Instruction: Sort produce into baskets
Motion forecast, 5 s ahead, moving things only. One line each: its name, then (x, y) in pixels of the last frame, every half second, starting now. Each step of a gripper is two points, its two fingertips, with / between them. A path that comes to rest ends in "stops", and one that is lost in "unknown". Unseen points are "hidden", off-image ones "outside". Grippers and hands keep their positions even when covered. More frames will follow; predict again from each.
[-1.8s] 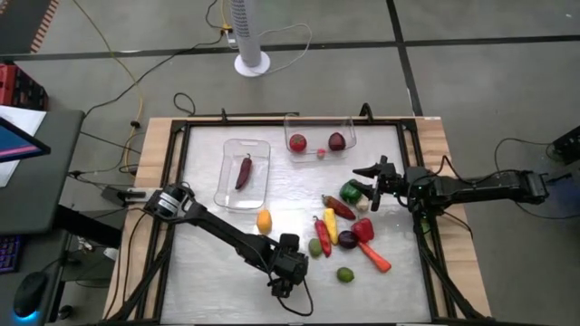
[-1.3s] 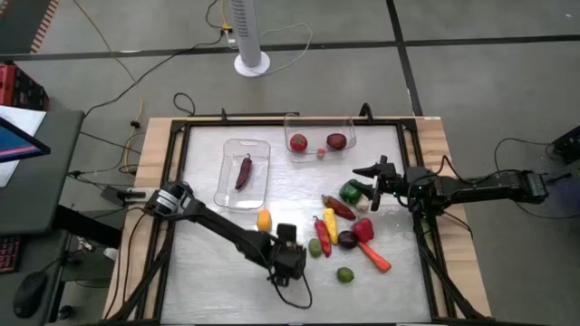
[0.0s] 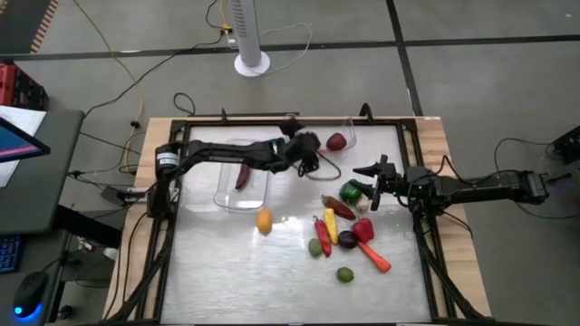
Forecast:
green bell pepper: (351, 192) (351, 192) (351, 192) (351, 192) (351, 192) (351, 192) (352, 192) (349, 188) (331, 180) (301, 179) (271, 179)
robot's left gripper: (306, 127)/(316, 147) (321, 197)/(323, 221) (318, 230)/(321, 256) (311, 219)/(315, 245) (301, 212)/(305, 237) (309, 212)/(309, 238) (305, 207)/(306, 232) (300, 197)/(301, 224) (291, 183)/(295, 211) (280, 182)/(285, 207) (248, 145)/(258, 168)
robot's right gripper: (350, 182)/(353, 170) (350, 183)/(353, 170) (350, 182)/(353, 170) (348, 189)/(351, 175) (346, 192)/(351, 173) (348, 193)/(355, 173) (345, 196)/(352, 177) (342, 191)/(349, 175) (328, 183)/(332, 167) (298, 187)/(301, 168) (263, 185)/(266, 164)

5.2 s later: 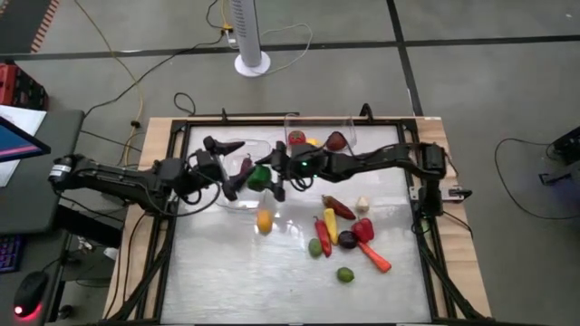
green bell pepper: (259, 178) (251, 182) (245, 189) (245, 187) (244, 187) (243, 186) (243, 186) (243, 186) (243, 186) (240, 188) (238, 190)
reddish-brown chili pepper: (339, 207) (339, 207) (339, 207) (339, 207) (339, 207) (340, 207) (333, 201) (303, 180) (271, 171) (260, 172) (260, 175)
robot's left gripper: (245, 143)/(256, 166) (246, 147)/(257, 170) (248, 152)/(258, 175) (250, 153)/(260, 174) (252, 154)/(262, 176) (252, 153)/(262, 176) (251, 150)/(261, 173) (259, 165)/(260, 192) (255, 156)/(260, 183) (257, 160)/(261, 187) (257, 162)/(261, 188)
robot's right gripper: (253, 184)/(255, 164) (244, 185)/(247, 164) (273, 191)/(273, 169) (307, 203)/(311, 182) (324, 204)/(331, 187) (328, 201)/(334, 189) (318, 191)/(321, 185) (290, 170)/(292, 162) (260, 165)/(262, 156) (240, 170)/(244, 156) (286, 189)/(287, 174)

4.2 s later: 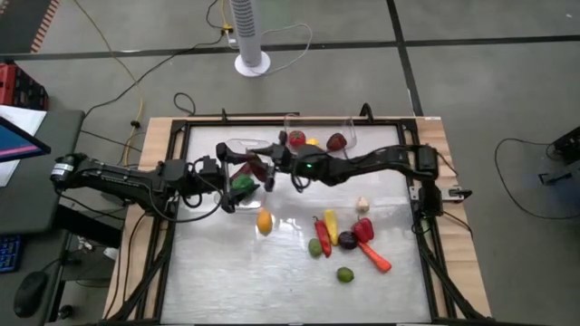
orange carrot: (374, 256) (374, 256) (374, 256) (374, 256) (374, 256) (374, 256) hidden hidden hidden (392, 270) (354, 248)
robot's left gripper: (256, 157)/(260, 184) (257, 162)/(261, 188) (257, 162)/(262, 187) (256, 159)/(262, 184) (255, 158)/(262, 182) (255, 159)/(262, 184) (255, 158)/(262, 183) (253, 153)/(262, 179) (250, 148)/(261, 174) stops
robot's right gripper: (248, 160)/(251, 151) (249, 173)/(251, 157) (303, 206)/(304, 190) (329, 231)/(327, 215) (349, 242)/(349, 226) (360, 254)/(364, 238) (377, 260)/(383, 243) (379, 268)/(388, 251) (382, 263)/(387, 252) (392, 269)/(395, 260) (368, 268)/(368, 258)

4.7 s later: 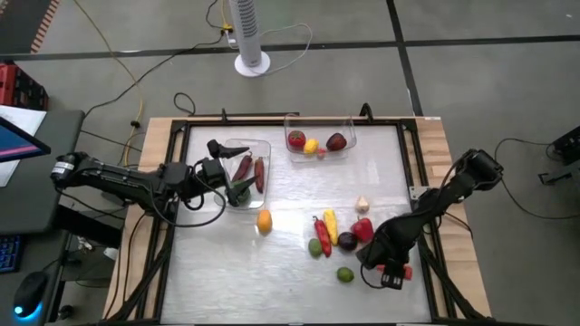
orange carrot: (392, 270) (328, 233) (264, 197) (248, 183) (249, 199) stops
white garlic bulb: (362, 205) (362, 205) (362, 205) (362, 205) (362, 205) hidden hidden hidden hidden hidden (310, 185)
robot's left gripper: (249, 149)/(260, 174) (251, 151)/(260, 177) (251, 155)/(256, 183) (244, 169)/(244, 198) (243, 168)/(245, 197) (243, 165)/(246, 193) (242, 164)/(247, 192) (242, 163)/(247, 190) (241, 162)/(247, 189) stops
robot's right gripper: (399, 278)/(401, 269) (332, 248)/(332, 238) (263, 203)/(262, 193) (246, 188)/(247, 175) (266, 200)/(265, 181) (309, 225)/(310, 207) (341, 221)/(347, 200) (358, 212)/(367, 194) (360, 205)/(369, 190) (357, 200)/(361, 193) (306, 189)/(309, 180)

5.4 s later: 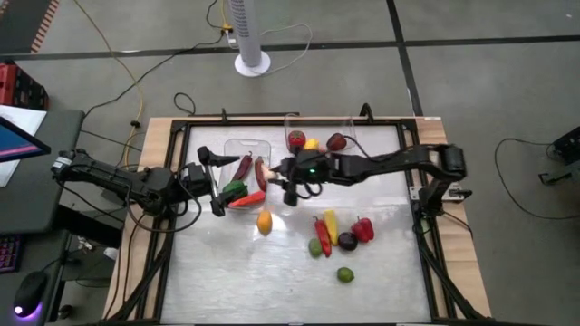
white garlic bulb: (268, 173) (253, 184) stops
round dark purple eggplant: (347, 241) (347, 241) hidden hidden hidden hidden hidden (356, 237) (350, 234) (344, 232) (320, 208)
red bell pepper: (362, 230) (362, 230) (364, 229) (365, 228) (366, 227) (367, 226) (368, 225) (369, 223) stops
robot's right gripper: (269, 181)/(270, 171) (267, 191)/(269, 174) (315, 220)/(318, 203) (338, 245)/(338, 227) (341, 245)/(342, 227) (342, 245)/(345, 228) (347, 248)/(352, 230) (348, 244)/(354, 228) (348, 241)/(352, 228) (329, 227)/(331, 214) (288, 205)/(290, 190)

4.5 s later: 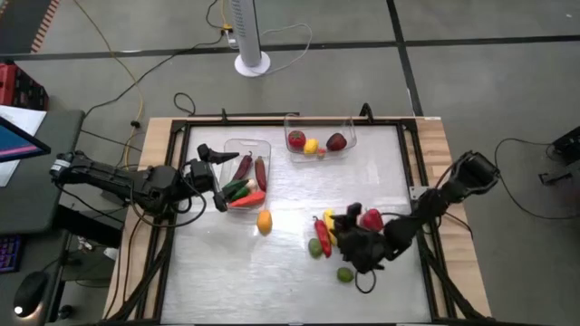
round dark purple eggplant: (344, 232) (320, 208) (296, 184) (281, 175) (271, 175) (262, 176) stops
green lime: (344, 274) (344, 274) (344, 274) (344, 274) (344, 274) (344, 274) hidden hidden hidden (341, 264) (316, 233)
robot's left gripper: (239, 154)/(249, 179) (240, 154)/(249, 180) (239, 154)/(248, 179) (243, 163)/(247, 191) (243, 165)/(247, 194) (243, 163)/(248, 190) (242, 159)/(249, 186) (241, 158)/(249, 184) stops
robot's right gripper: (329, 227)/(331, 214) (288, 205)/(290, 190) (282, 176)/(284, 161) (249, 176)/(251, 162) (233, 180)/(237, 160) (289, 209)/(289, 189) (317, 266)/(313, 245) (326, 283)/(324, 261) (332, 282)/(333, 262) (333, 275)/(333, 264) (306, 231)/(307, 219)

